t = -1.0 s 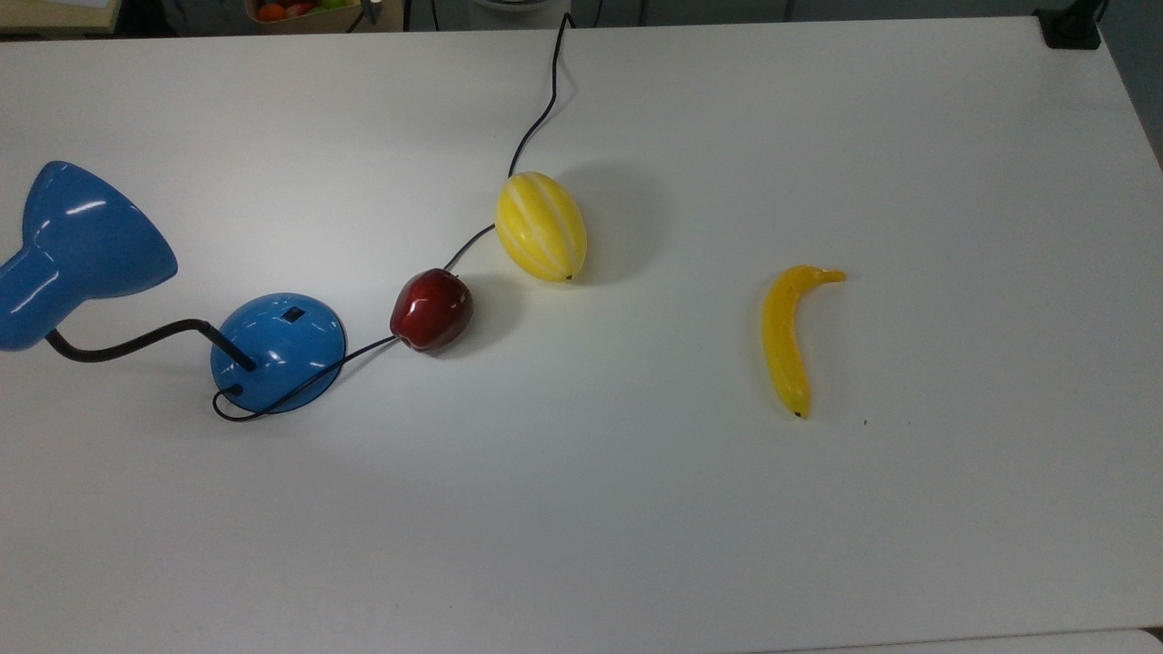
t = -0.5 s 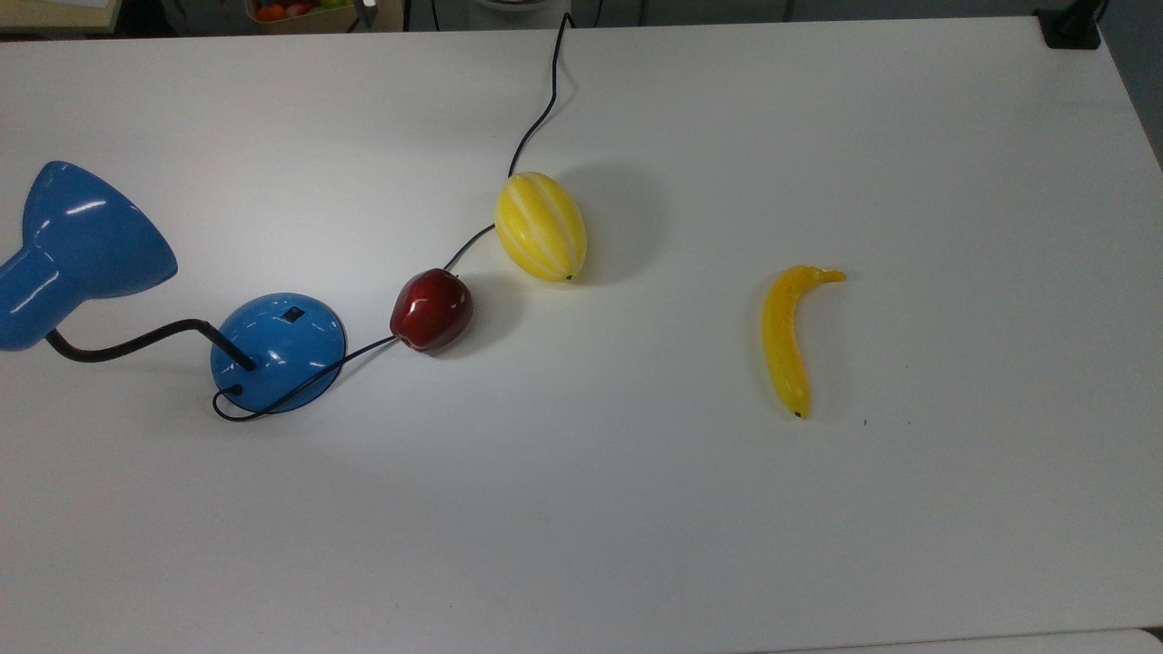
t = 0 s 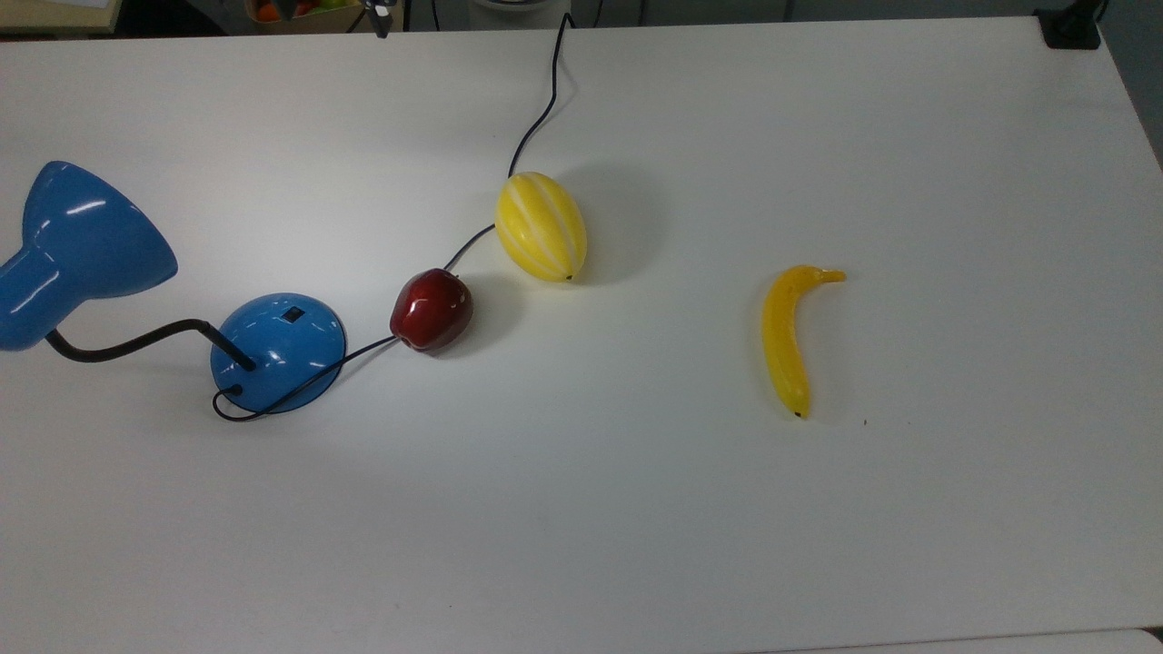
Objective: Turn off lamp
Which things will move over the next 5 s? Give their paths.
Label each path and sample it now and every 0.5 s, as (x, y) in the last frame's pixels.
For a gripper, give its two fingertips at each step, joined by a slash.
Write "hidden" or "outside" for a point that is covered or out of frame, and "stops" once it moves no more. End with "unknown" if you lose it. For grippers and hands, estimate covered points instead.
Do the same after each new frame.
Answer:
gripper: (295, 23)/(377, 34) (308, 26)/(391, 35) (312, 23)/(394, 28) (314, 29)/(388, 34) (355, 45)/(359, 45) (351, 85)/(352, 85) (297, 193)/(298, 193) (287, 273)/(288, 273) (292, 292)/(293, 292) (293, 308)/(294, 308) (304, 316)/(305, 316)

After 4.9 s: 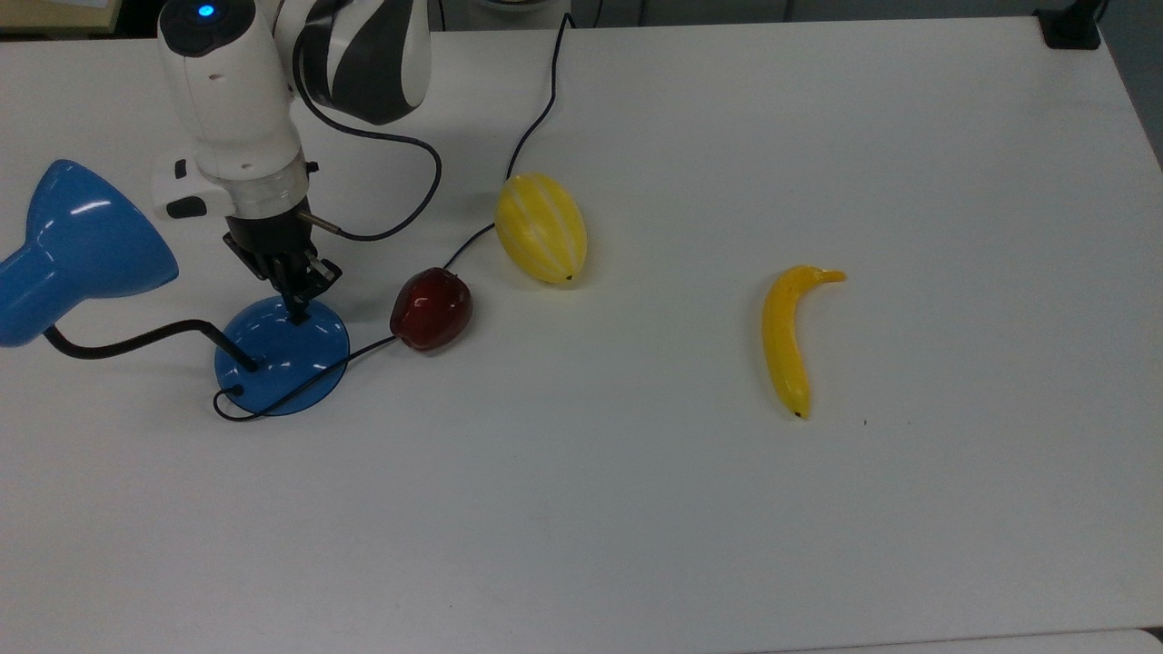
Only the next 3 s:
gripper: (303, 316)/(304, 316) (307, 315)/(308, 315) (307, 314)/(308, 315) (313, 232)/(313, 232) (395, 108)/(397, 109) (362, 44)/(407, 51) (301, 14)/(386, 23)

